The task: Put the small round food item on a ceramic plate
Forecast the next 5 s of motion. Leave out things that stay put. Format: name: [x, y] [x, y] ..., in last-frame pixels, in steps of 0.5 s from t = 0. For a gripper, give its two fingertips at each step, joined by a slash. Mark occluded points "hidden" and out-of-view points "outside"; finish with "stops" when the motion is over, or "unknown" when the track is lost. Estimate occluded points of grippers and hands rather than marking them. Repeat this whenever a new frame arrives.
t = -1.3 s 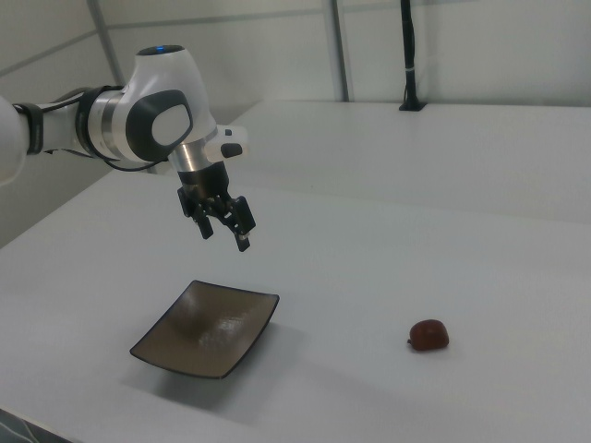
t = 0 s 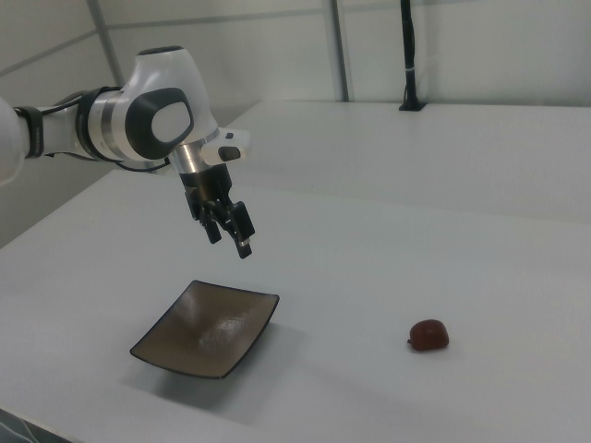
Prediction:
small dark red fruit: [428, 335] [428, 335] [428, 335] [428, 335] [429, 334] [429, 330] [412, 325] [357, 320] [298, 322] [240, 324] [197, 327]
gripper: [247, 256]/[219, 243] [289, 256]/[278, 228] [353, 294]/[349, 260] [402, 327]/[400, 293] [428, 343]/[425, 308] [431, 338]/[429, 324] [424, 331]/[422, 325] [361, 324]/[357, 320] [253, 294]/[250, 292] [208, 316]/[193, 306] [216, 301]/[189, 284]

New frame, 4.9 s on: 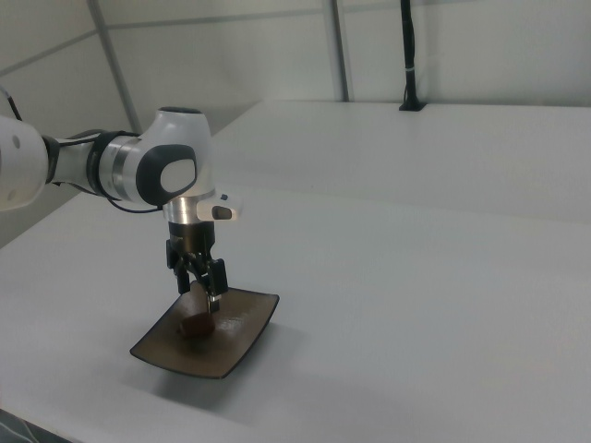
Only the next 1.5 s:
small dark red fruit: [197, 326] [198, 331] [200, 336] [200, 339]
gripper: [214, 312]/[187, 294] [221, 258]/[187, 245] [227, 208]/[189, 199] [225, 205]/[189, 195]

